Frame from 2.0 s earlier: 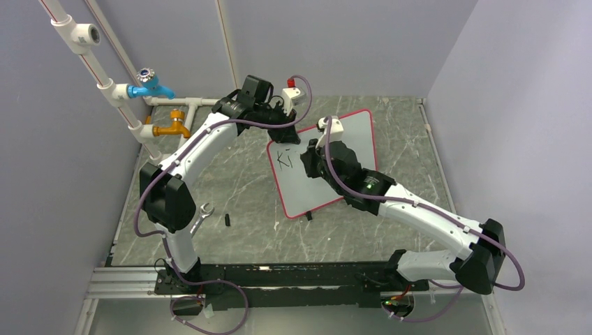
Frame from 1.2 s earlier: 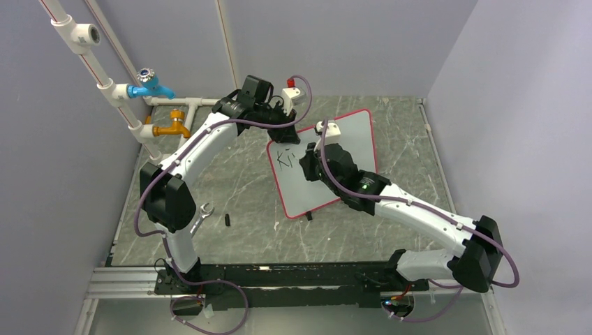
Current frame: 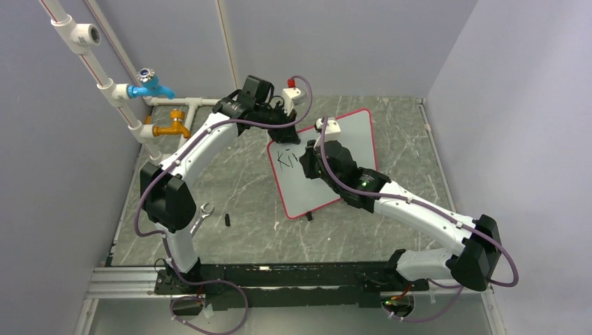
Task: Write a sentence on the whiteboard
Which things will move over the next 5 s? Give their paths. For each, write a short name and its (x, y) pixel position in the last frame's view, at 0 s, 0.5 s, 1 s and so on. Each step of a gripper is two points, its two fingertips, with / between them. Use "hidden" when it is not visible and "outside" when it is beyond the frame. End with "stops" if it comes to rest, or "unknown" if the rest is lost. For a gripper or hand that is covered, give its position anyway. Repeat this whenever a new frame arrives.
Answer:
marker pen: (305, 160) (313, 154) (317, 159) (321, 158) (325, 150) (321, 151) (319, 157) (321, 153) (319, 143) (322, 148) (327, 153)
robot's right gripper: (302, 158)/(304, 157) (310, 151)/(312, 151) (315, 163)/(317, 163) (321, 154)/(323, 154) (322, 147)/(324, 147) (317, 147)/(319, 147) (316, 156)/(318, 156) (318, 151)/(320, 151) (317, 139)/(319, 139) (319, 145)/(321, 145) (322, 152)/(324, 152)

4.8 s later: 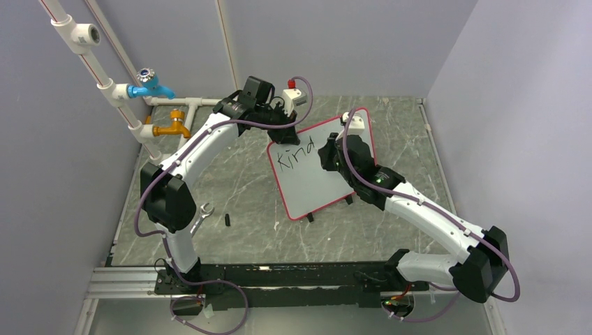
marker pen: (324, 153) (334, 152) (342, 152) (337, 153) (329, 153) (327, 151) (327, 150) (328, 151) (328, 153) (327, 149) (328, 146)
robot's right gripper: (321, 150)/(323, 150) (328, 151)/(330, 152) (337, 149)/(339, 149) (332, 150)/(334, 150) (322, 149)/(324, 149) (325, 147)/(327, 147) (325, 146)/(327, 146) (325, 149)/(327, 149) (326, 152)/(328, 152) (325, 148)/(327, 148) (327, 141)/(329, 141)

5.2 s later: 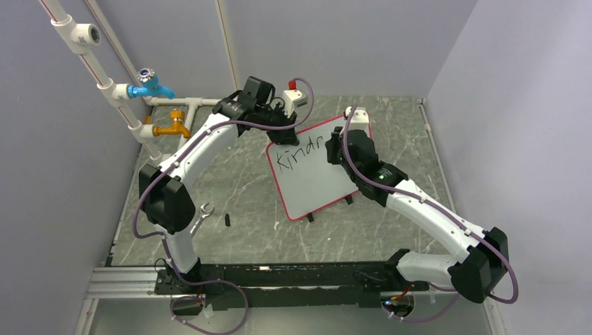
marker pen: (330, 145) (332, 152) (336, 147) (338, 144) (339, 140) (338, 143) (338, 146) (343, 146) (348, 140) (346, 138) (343, 138)
robot's right gripper: (328, 143)/(330, 143) (330, 150)/(332, 150) (333, 144)/(335, 144) (335, 142)/(337, 142) (336, 137)/(338, 137) (333, 138)/(335, 138) (334, 145)/(335, 145) (340, 145)/(342, 145) (348, 136)/(350, 136) (343, 134)/(345, 134) (339, 134)/(341, 135)

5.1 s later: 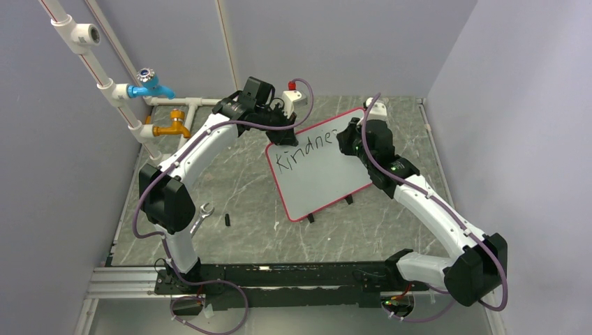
robot's right gripper: (338, 136)/(340, 136) (340, 139)/(342, 139) (343, 141)/(345, 141) (341, 142)/(343, 142) (342, 139)/(344, 140) (350, 135)/(352, 135) (350, 132)/(352, 132) (348, 131)/(350, 131) (346, 132)/(348, 132) (348, 138)/(349, 138) (350, 142)/(352, 142)

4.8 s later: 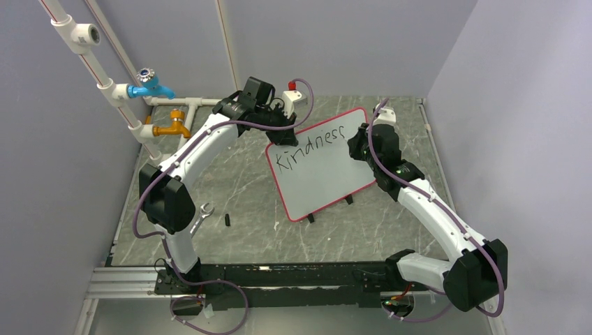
marker pen: (353, 143) (352, 143) (360, 143) (357, 152) (338, 167) (314, 182) (300, 191) (299, 190) (296, 191) stops
robot's right gripper: (350, 141)/(352, 142) (347, 142)/(349, 143) (355, 139)/(357, 139) (356, 149)/(358, 149) (336, 162)/(338, 162) (308, 182)/(310, 181) (296, 185)/(298, 185) (296, 186)/(298, 186) (294, 187)/(295, 187) stops

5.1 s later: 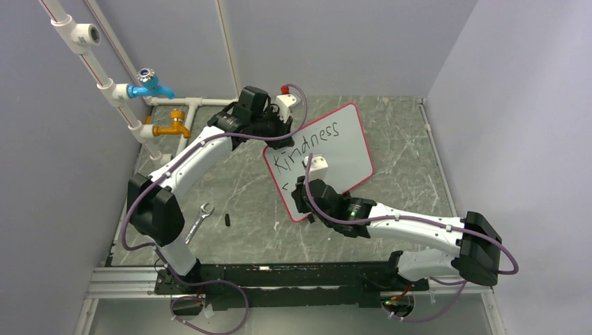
marker pen: (297, 195) (301, 196) (296, 200) (298, 192) (302, 190) (301, 191) (307, 187) (304, 182) (300, 180) (304, 185) (307, 189)
robot's right gripper: (294, 192)/(296, 192) (299, 194)/(300, 194) (293, 198)/(295, 197) (295, 187)/(297, 186) (299, 187)/(301, 187) (299, 188)/(301, 187) (305, 184)/(307, 183) (300, 179)/(302, 179) (296, 176)/(298, 176) (302, 184)/(304, 183) (305, 188)/(307, 188)

